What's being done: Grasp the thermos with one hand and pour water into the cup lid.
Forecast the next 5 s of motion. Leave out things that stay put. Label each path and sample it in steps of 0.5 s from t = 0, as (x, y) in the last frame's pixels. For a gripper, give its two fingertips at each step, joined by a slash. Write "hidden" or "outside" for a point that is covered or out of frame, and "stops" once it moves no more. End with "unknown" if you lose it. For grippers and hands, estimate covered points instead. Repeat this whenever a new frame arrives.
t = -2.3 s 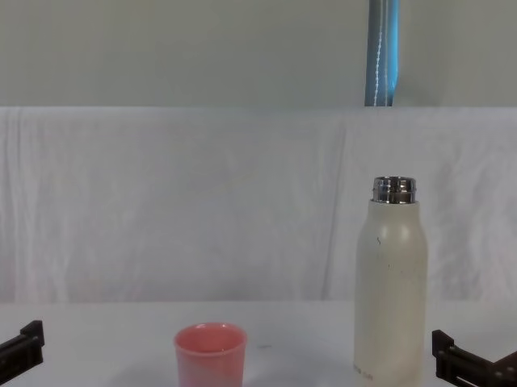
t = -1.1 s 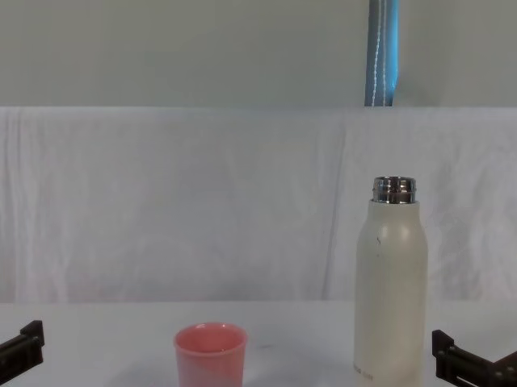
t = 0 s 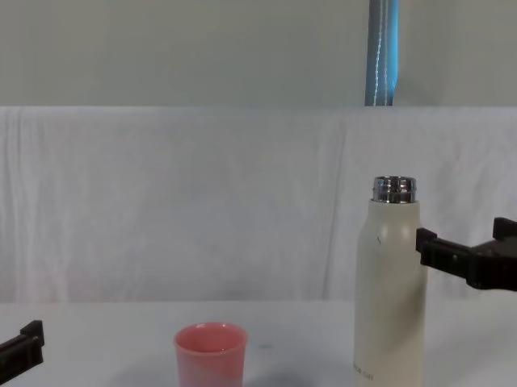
robot's right gripper: (419, 228)/(493, 220) (414, 220)/(485, 219) (400, 243)/(468, 238) (391, 250)/(458, 244) (376, 257)/(441, 248) (369, 261)/(433, 252) (367, 263)/(430, 257) (359, 266)/(422, 261) (356, 268)/(419, 266) stops

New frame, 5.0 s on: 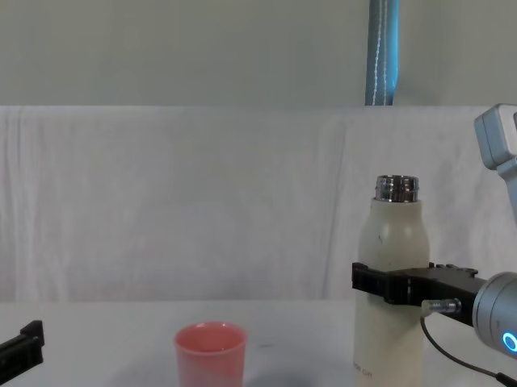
cream thermos bottle: (392, 293) (392, 293) (394, 289) (394, 282) (387, 266) (380, 249) (366, 242) (343, 249) (317, 264) (322, 269) (324, 268)
robot's right gripper: (357, 265)/(417, 264) (357, 265)/(417, 264) (357, 265)/(417, 264) (362, 248)/(423, 246) (366, 233)/(424, 215) (347, 236)/(399, 201) (322, 247)/(367, 197) (300, 262)/(339, 205) (279, 283)/(312, 221) (290, 292)/(314, 227) (295, 292)/(314, 226)

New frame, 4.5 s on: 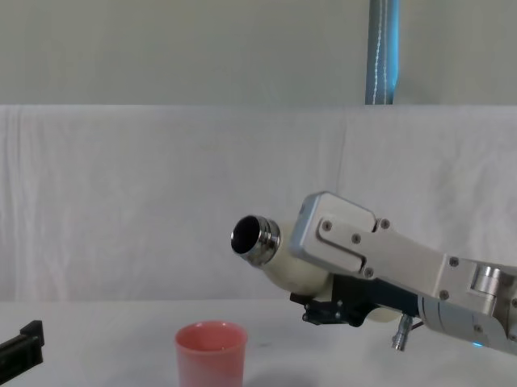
cream thermos bottle: (322, 269) (324, 268) (314, 263) (307, 259) (312, 259) (317, 259) (319, 258) (319, 256) stops
robot's right gripper: (290, 292)/(314, 227) (295, 292)/(314, 226) (289, 290)/(305, 223) (278, 290)/(290, 222) (284, 294)/(294, 227) (292, 294)/(299, 227) (294, 295)/(297, 228) (295, 290)/(297, 224) stops

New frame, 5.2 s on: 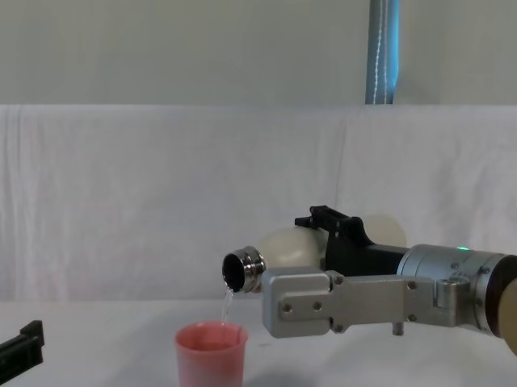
cream thermos bottle: (317, 252) (317, 253) (317, 253) (317, 252) (317, 253) (316, 254) (313, 257) (315, 255) (337, 239) (380, 219) (415, 224)
robot's right gripper: (294, 288)/(295, 222) (294, 288)/(294, 223) (294, 289)/(294, 223) (293, 288)/(293, 223) (293, 288)/(293, 222) (293, 288)/(293, 222) (289, 293)/(291, 226) (285, 287)/(296, 219) (302, 260)/(329, 195) (340, 225)/(383, 170) (363, 219)/(415, 184)

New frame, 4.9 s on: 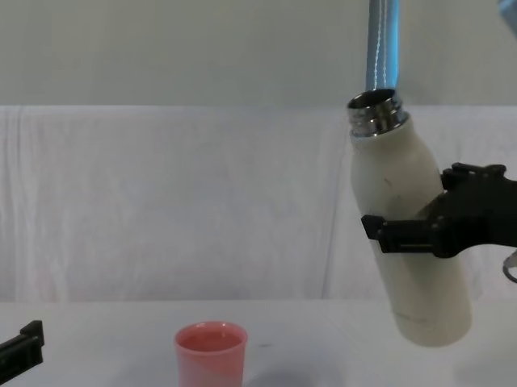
cream thermos bottle: (412, 222) (426, 234) (440, 242) (446, 252) (445, 264) (445, 276) (436, 281) (425, 283) (420, 284) (418, 288) (418, 291)
robot's right gripper: (363, 218)/(415, 180) (379, 210)/(435, 196) (406, 213)/(465, 214) (416, 199)/(476, 205) (416, 216)/(479, 214) (408, 242)/(470, 237) (400, 252)/(460, 246) (387, 256)/(447, 251) (383, 254)/(443, 250) (381, 259)/(441, 255) (382, 265)/(441, 261)

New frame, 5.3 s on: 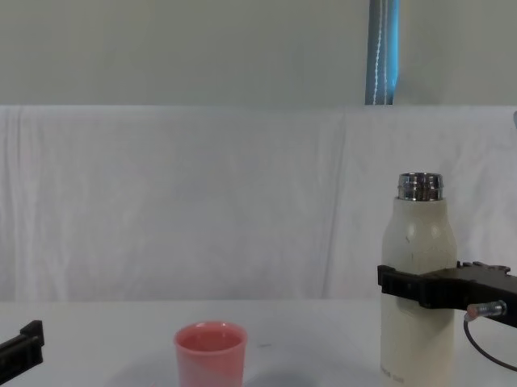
robot's right gripper: (381, 266)/(440, 262) (381, 267)/(440, 262) (380, 266)/(441, 261) (380, 266)/(441, 262) (379, 266)/(441, 262) (387, 269)/(449, 267) (395, 277)/(458, 275) (404, 287)/(469, 285) (427, 293)/(495, 291) (450, 282)/outside (460, 266)/outside

